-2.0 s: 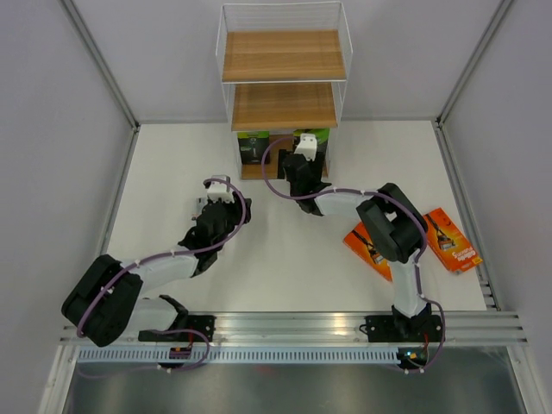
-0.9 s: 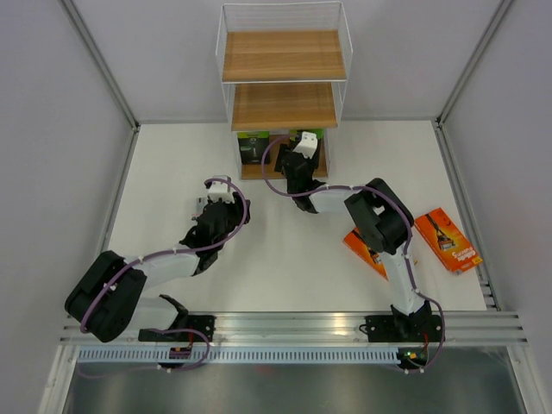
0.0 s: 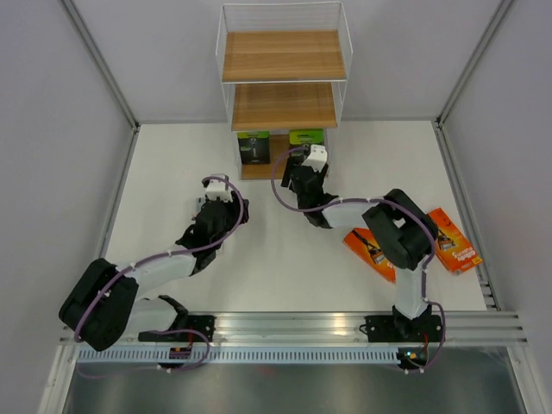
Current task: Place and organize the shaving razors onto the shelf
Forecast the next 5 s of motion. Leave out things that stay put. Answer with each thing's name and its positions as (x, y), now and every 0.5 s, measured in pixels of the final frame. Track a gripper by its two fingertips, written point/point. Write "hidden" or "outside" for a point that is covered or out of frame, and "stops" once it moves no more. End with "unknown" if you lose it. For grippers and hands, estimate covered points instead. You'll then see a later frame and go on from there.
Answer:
white and blue razor blister pack: (204, 227) (204, 227) (204, 227) (204, 227) (204, 227) (209, 223) (221, 207) (193, 215) (192, 214) (191, 209) (193, 205)
robot's left gripper: (234, 200)/(247, 200) (213, 204)/(239, 198) (179, 227)/(200, 208) (174, 237)/(195, 219) (185, 232)/(205, 216) (195, 232)/(206, 224) (206, 211)/(206, 211) (223, 183)/(223, 183) (195, 219)/(219, 212) (175, 244)/(187, 223) (176, 230)/(180, 217)
robot's right gripper: (289, 170)/(309, 173) (327, 193)/(353, 198) (348, 192)/(375, 200) (326, 215)/(350, 218) (323, 215)/(346, 218) (323, 214)/(346, 217) (327, 213)/(351, 217) (328, 214)/(352, 218) (328, 219)/(352, 223) (324, 221)/(347, 225) (322, 222)/(345, 226)

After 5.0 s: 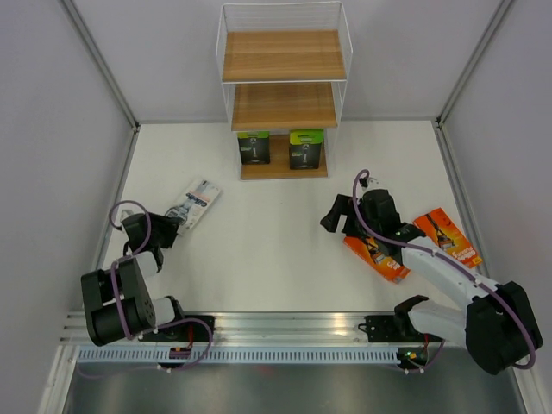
white and blue razor blister pack: (193, 205) (192, 197) (204, 171) (225, 172) (228, 174) (227, 176) (230, 176) (236, 182) (245, 193) (256, 205) (260, 213)
robot's left gripper: (177, 229)/(180, 219) (176, 214)/(176, 214) (186, 174)/(186, 174) (206, 170)/(206, 170) (214, 170)/(214, 170) (211, 175)/(211, 175) (212, 176)/(212, 176) (209, 182)/(217, 170) (192, 171)/(216, 161) (226, 174)/(242, 188) (236, 180)/(245, 196)
robot's right gripper: (322, 222)/(345, 226) (320, 220)/(343, 224) (306, 212)/(328, 211) (308, 208)/(330, 204) (274, 199)/(295, 177) (229, 199)/(244, 168) (226, 198)/(233, 182) (231, 185)/(231, 185) (262, 193)/(262, 193) (263, 203)/(263, 203) (266, 210)/(266, 210)

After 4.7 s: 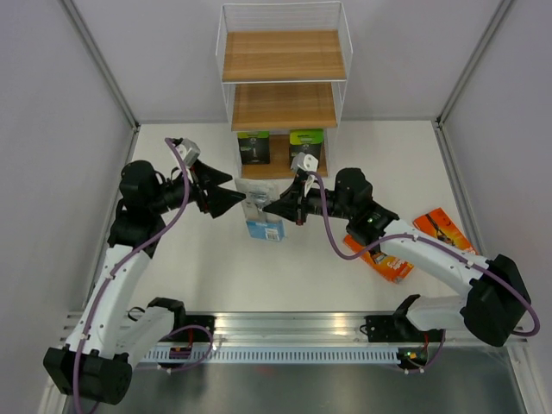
white and blue razor blister pack: (260, 210) (261, 213) (261, 209) (258, 171) (267, 135) (283, 122) (285, 110) (292, 107) (292, 100) (292, 106) (280, 110)
robot's left gripper: (232, 177)/(245, 193) (238, 180)/(245, 193) (245, 188)/(245, 188) (238, 157)/(238, 157) (237, 126)/(237, 126) (253, 111)/(253, 111) (255, 103)/(255, 103) (261, 104)/(261, 104) (262, 96)/(262, 96) (261, 117)/(268, 101) (244, 119)/(257, 94)
robot's right gripper: (265, 206)/(265, 206) (265, 212)/(265, 212) (266, 209)/(266, 208) (292, 209)/(313, 191) (314, 220)/(340, 214) (321, 225)/(347, 219) (320, 227)/(347, 220) (320, 216)/(347, 209) (322, 212)/(349, 204) (321, 212)/(349, 204) (318, 214)/(344, 205)

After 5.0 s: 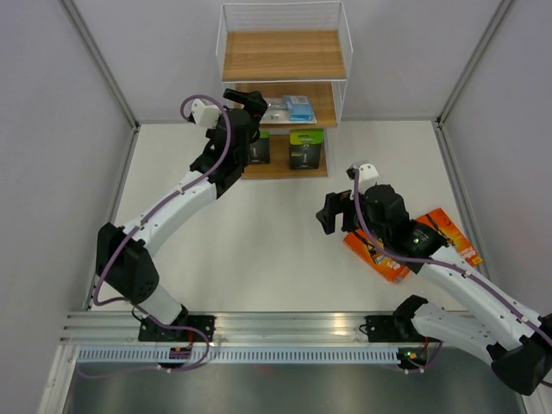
white and blue razor blister pack: (280, 110) (281, 116) (281, 116) (281, 116) (278, 111) (270, 105) stops
robot's left gripper: (244, 119)/(257, 94) (240, 137)/(256, 118) (248, 135)/(256, 127) (261, 131)/(261, 131) (264, 126)/(264, 126) (261, 120)/(261, 120) (264, 122)/(264, 122) (253, 124)/(268, 126) (256, 202)/(271, 203) (258, 221)/(273, 221) (258, 223)/(273, 223)
robot's right gripper: (318, 214)/(344, 205) (316, 215)/(342, 207) (313, 216)/(338, 208) (310, 216)/(336, 209) (308, 215)/(334, 208) (309, 215)/(334, 208) (308, 214)/(334, 208) (327, 215)/(356, 216) (370, 227)/(396, 243) (408, 250)/(422, 277) (404, 262)/(409, 281)

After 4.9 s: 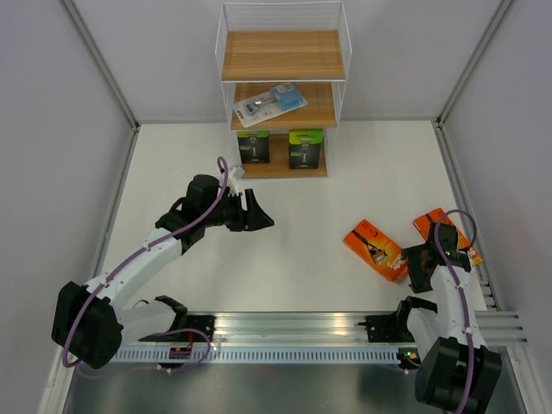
orange Gillette Fusion razor box: (379, 250) (379, 241) (356, 225) (344, 217) (341, 216) (341, 216) (340, 216) (339, 210) (344, 168) (340, 113) (309, 54)
robot's left gripper: (259, 222)/(273, 222) (259, 225)/(273, 225) (259, 226)/(273, 225) (265, 206)/(279, 208) (264, 207)/(278, 210) (263, 213)/(278, 215) (263, 214)/(278, 216) (263, 215)/(278, 217) (256, 218)/(273, 219) (251, 219)/(269, 220) (251, 219)/(269, 221)
robot's right gripper: (403, 260)/(410, 284) (401, 262)/(402, 264) (382, 245)/(383, 245) (376, 200)/(376, 200) (365, 245)/(372, 252) (364, 228)/(371, 235) (364, 233)/(369, 239) (364, 229)/(364, 229) (359, 164)/(359, 164) (337, 105)/(337, 105) (316, 25)/(316, 25)

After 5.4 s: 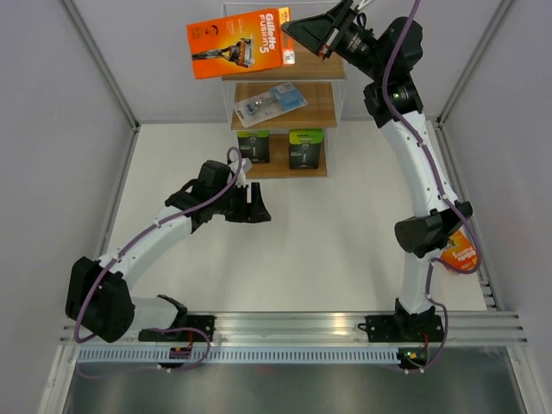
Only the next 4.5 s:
orange Gillette Fusion razor box: (241, 43) (265, 50) (286, 53) (288, 63) (314, 60) (305, 70) (300, 72) (296, 71) (293, 68) (293, 60)
robot's left gripper: (252, 217)/(269, 218) (252, 216)/(269, 217) (252, 215)/(270, 217) (253, 214)/(270, 215) (254, 212)/(271, 214) (254, 210)/(271, 212) (252, 204)/(269, 206) (257, 95)/(259, 95) (277, 86)/(277, 86) (284, 63)/(284, 63)
robot's right gripper: (284, 26)/(284, 26) (301, 38)/(301, 38) (331, 41)/(331, 41) (333, 62)/(333, 62) (357, 60)/(357, 60) (347, 75)/(347, 75) (328, 93)/(328, 93) (330, 84)/(330, 84) (328, 89)/(328, 89) (323, 91)/(323, 91)

